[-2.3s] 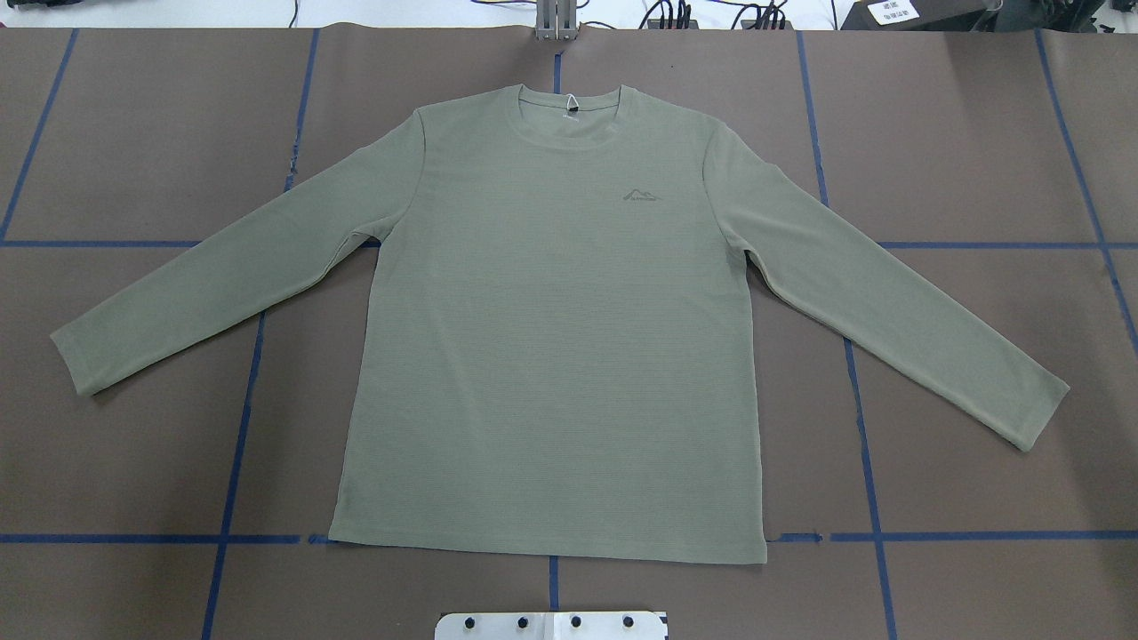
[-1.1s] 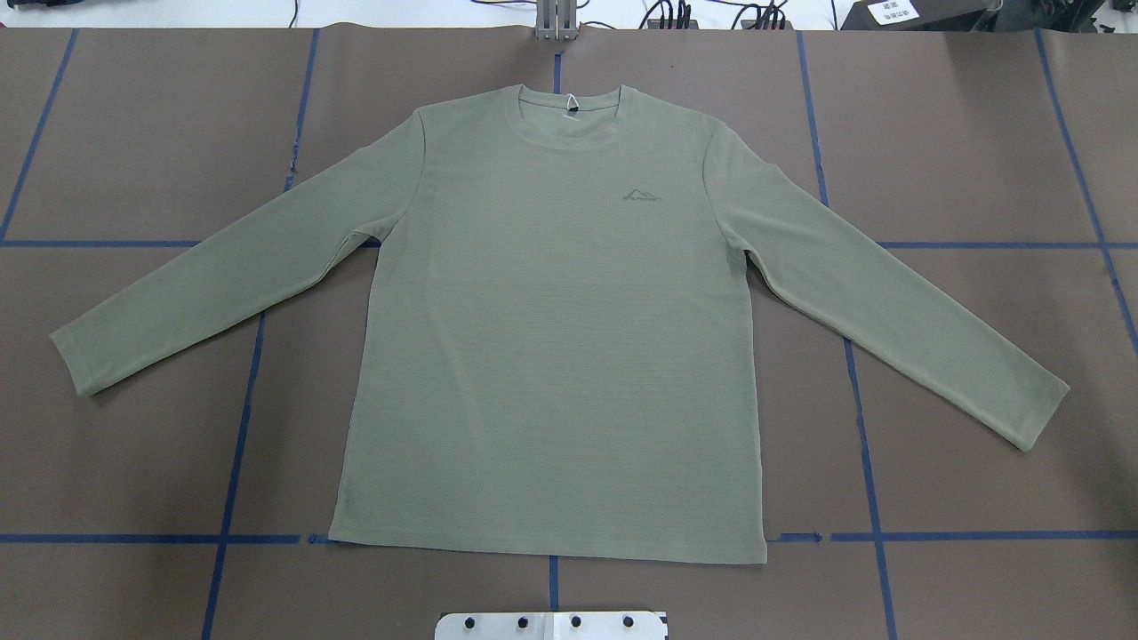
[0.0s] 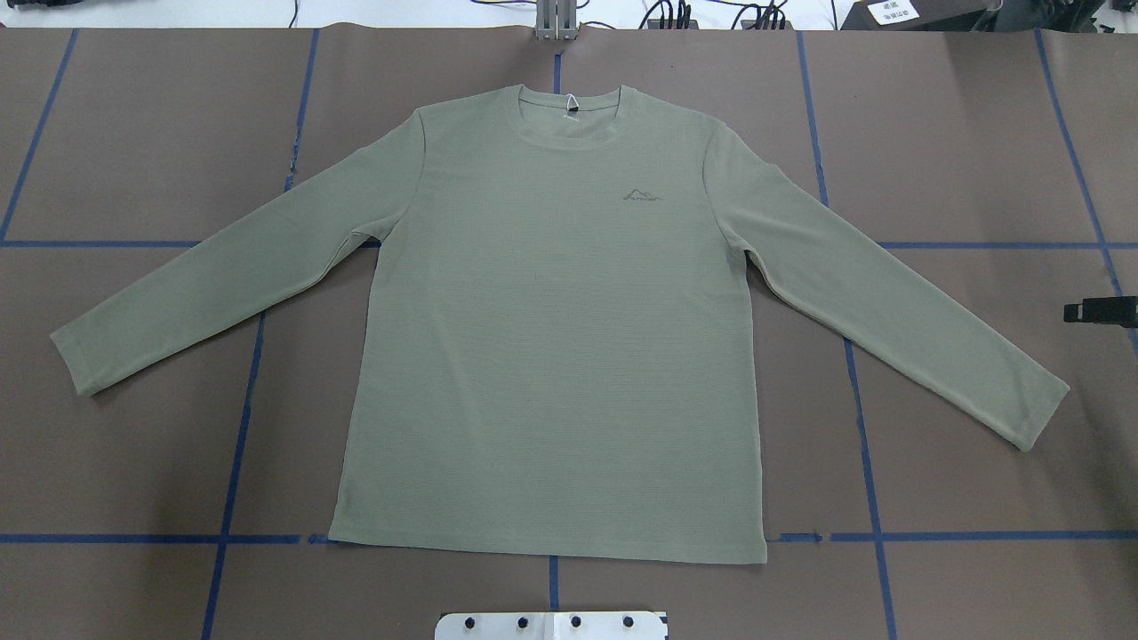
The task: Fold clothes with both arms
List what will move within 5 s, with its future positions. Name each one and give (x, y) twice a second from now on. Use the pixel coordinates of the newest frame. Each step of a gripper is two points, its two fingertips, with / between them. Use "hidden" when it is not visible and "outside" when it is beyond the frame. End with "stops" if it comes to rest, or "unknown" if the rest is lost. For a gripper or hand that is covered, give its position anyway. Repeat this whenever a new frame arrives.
green long-sleeve shirt: (560, 320) (560, 320) (560, 320) (560, 320) (560, 320) (560, 320) (558, 320) (548, 318) (534, 317) (527, 319) (525, 321)
robot's right gripper: (1066, 314)/(1122, 318) (1037, 362)/(1081, 362) (1036, 381)/(1076, 380) (1037, 385)/(1073, 384) (1040, 383)/(1060, 382) (1038, 373)/(1040, 373) (1021, 328)/(1023, 328) (899, 208)/(902, 208) (671, 99)/(673, 99) (479, 108)/(481, 108) (435, 144)/(437, 145)

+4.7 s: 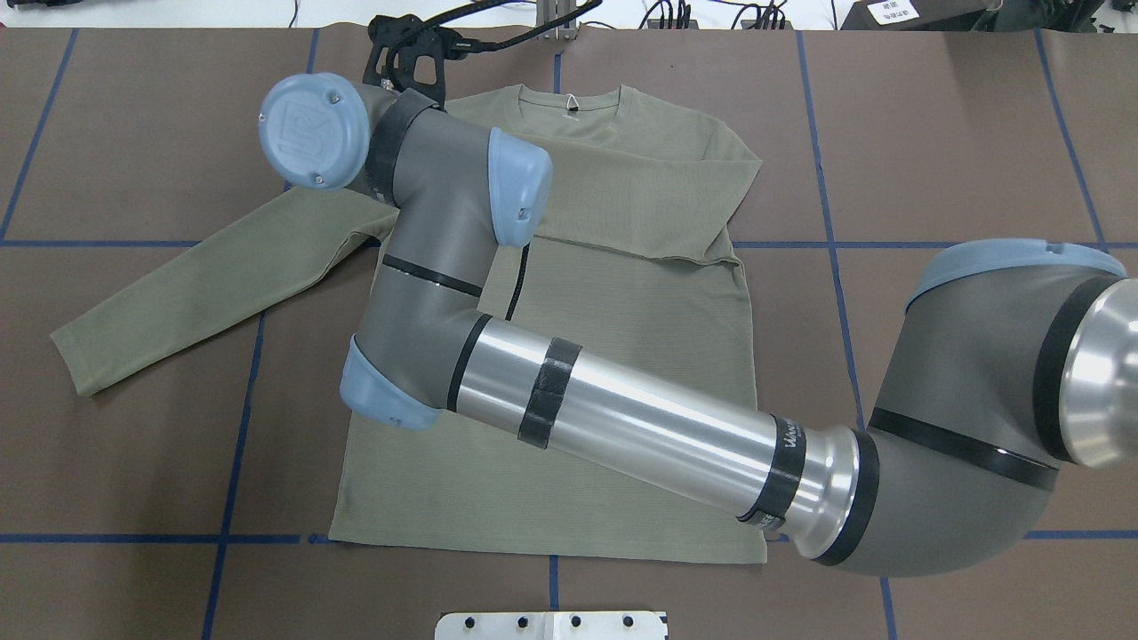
robot's left gripper: outside outside outside outside outside outside outside/(27, 322) (26, 324)/(67, 376) (45, 350)/(84, 402) (63, 363)/(94, 408) (89, 380)/(91, 383)
robot's right gripper: (459, 135)/(461, 136) (432, 143)/(434, 143) (431, 133)/(436, 134) (390, 99)/(446, 117) (453, 60)/(526, 83) (647, 55)/(722, 61) (902, 111)/(976, 102) (1087, 183)/outside (1106, 193)/outside stops

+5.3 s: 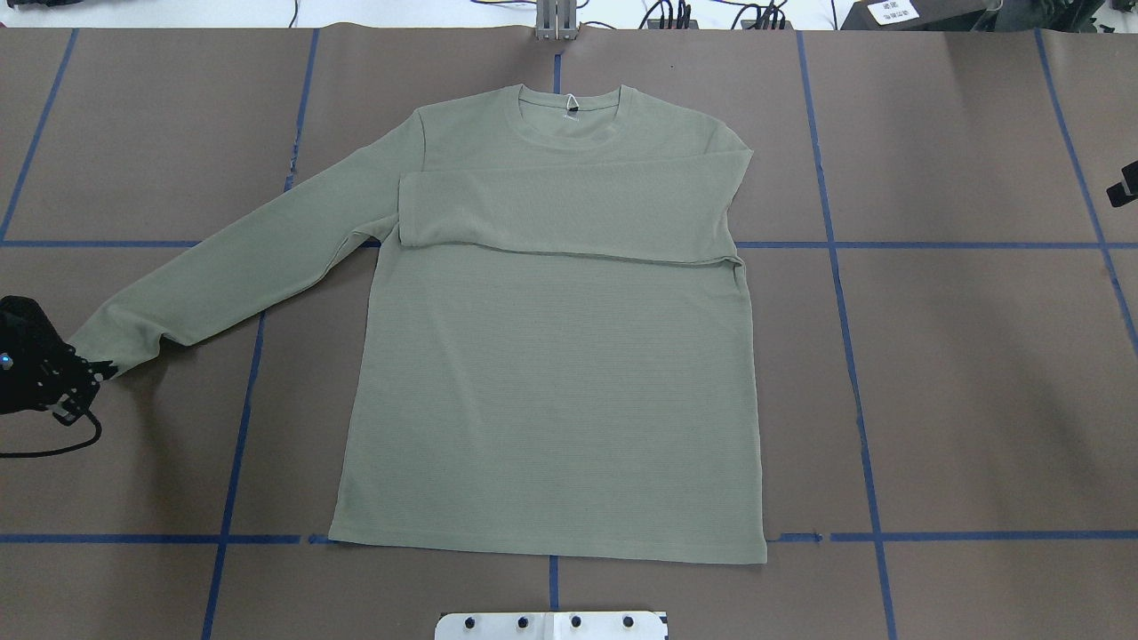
green long-sleeve shirt: (526, 322) (535, 321) (543, 321) (553, 323) stops
robot's left gripper: (109, 370)/(110, 371) (185, 264)/(186, 265) (329, 126)/(330, 127) (523, 46)/(524, 47) (638, 149)/(639, 149) (665, 202)/(676, 207) (633, 203)/(691, 227) (487, 166)/(545, 202) (338, 131)/(388, 175) (290, 135)/(337, 178) (290, 138)/(336, 180)
robot's right gripper: (1113, 200)/outside (1127, 213)/outside (1128, 212)/outside (1126, 208)/outside (1126, 209)/outside (1124, 204)/outside (1092, 190)/outside (898, 166)/(966, 152) (680, 176)/(746, 168) (585, 196)/(642, 187) (586, 221)/(629, 211)

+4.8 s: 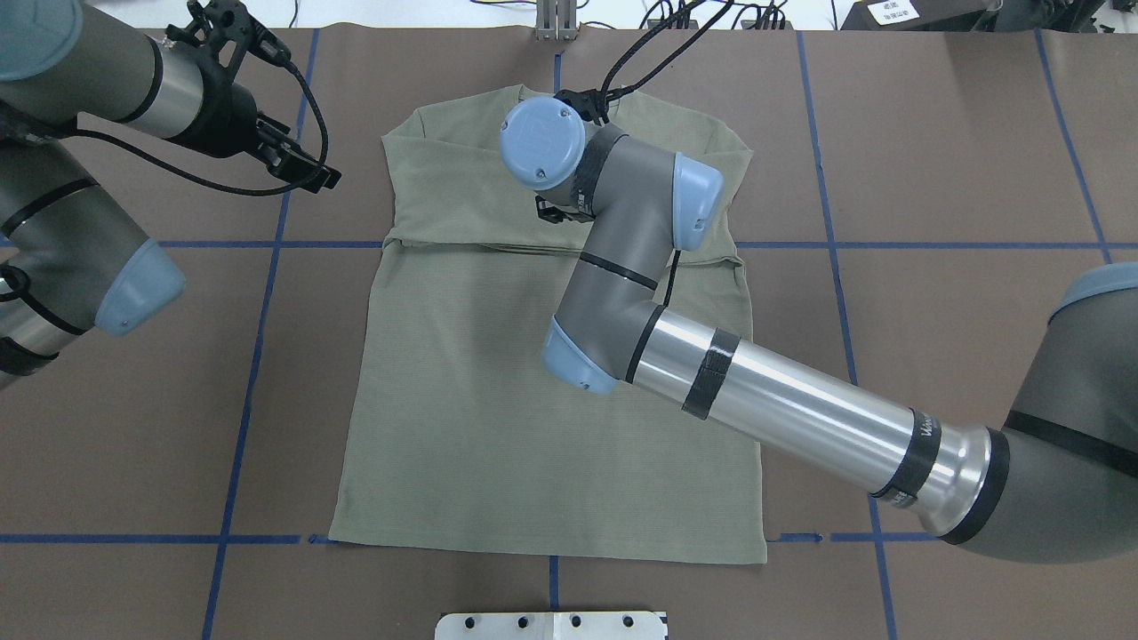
robot's left gripper: (289, 137)/(336, 179) (290, 139)/(336, 182) (290, 140)/(336, 182) (289, 141)/(335, 183) (289, 142)/(335, 184) (290, 143)/(336, 185) (291, 143)/(337, 185) (293, 142)/(340, 184) (293, 142)/(340, 184) (289, 149)/(340, 183) (278, 237)/(335, 259)
robot's right gripper: (582, 216)/(629, 206) (589, 227)/(625, 217) (583, 228)/(614, 220) (586, 229)/(612, 222) (589, 233)/(611, 226) (602, 226)/(603, 226) (649, 193)/(650, 192) (726, 167)/(727, 167) (709, 175)/(741, 160) (676, 197)/(739, 186) (740, 301)/(810, 308)

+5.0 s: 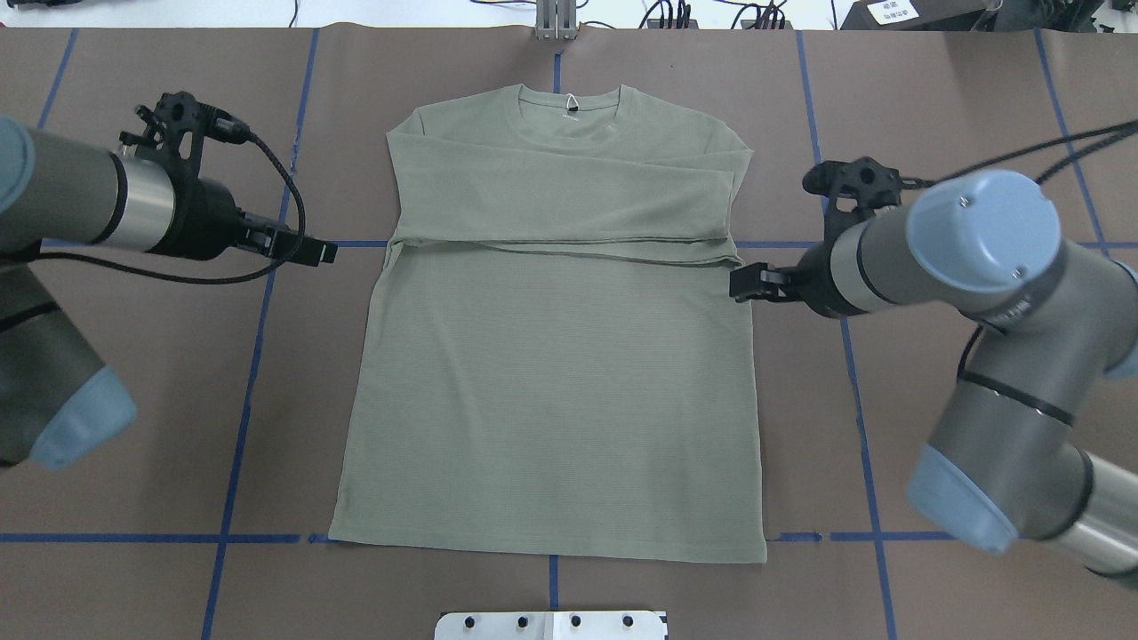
robot's left gripper: (278, 232)/(335, 254) (310, 390)/(368, 391) (319, 510)/(367, 500) (328, 543)/(369, 532) (328, 548)/(368, 539) (326, 551)/(367, 543) (327, 548)/(365, 541) (329, 540)/(364, 534) stops
robot's right gripper: (738, 296)/(808, 302) (743, 430)/(816, 450) (774, 491)/(839, 513) (783, 495)/(848, 517) stops

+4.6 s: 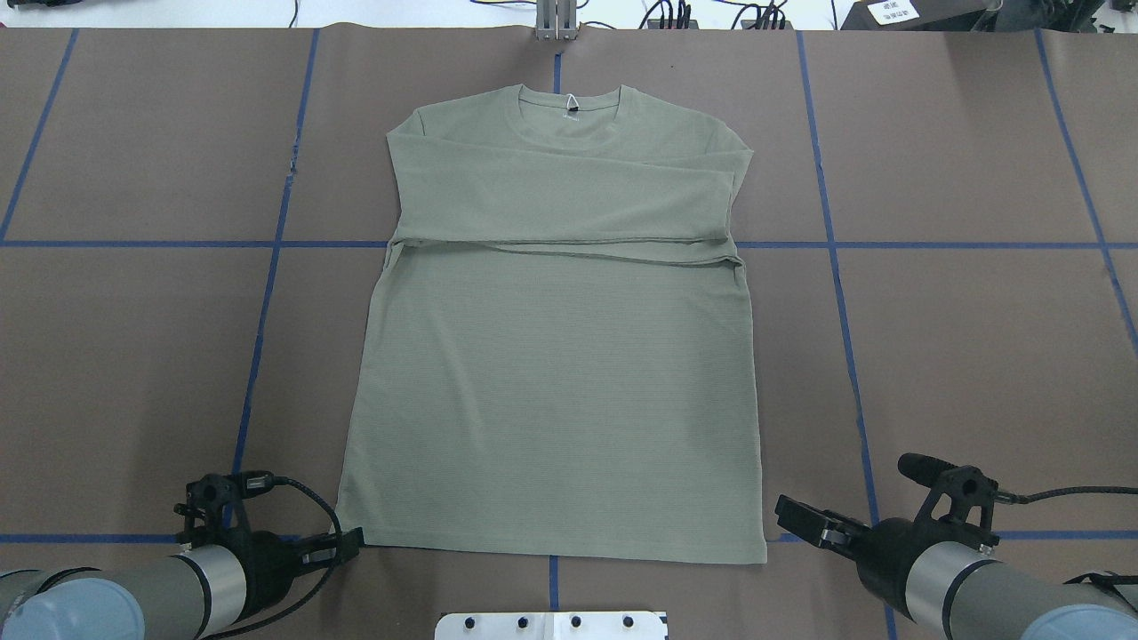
robot's left gripper: (329, 540)/(363, 535) (332, 539)/(360, 535) (353, 533)/(354, 533) (361, 517)/(362, 516) (380, 500)/(381, 500) stops
robot's right gripper: (780, 504)/(844, 525) (780, 502)/(844, 524) (780, 504)/(844, 525) (778, 515)/(833, 544) (748, 531)/(798, 563) (727, 545)/(774, 574) (721, 544)/(769, 571) (727, 544)/(777, 570) (732, 545)/(769, 564) (745, 537)/(770, 549) (758, 539)/(762, 541)

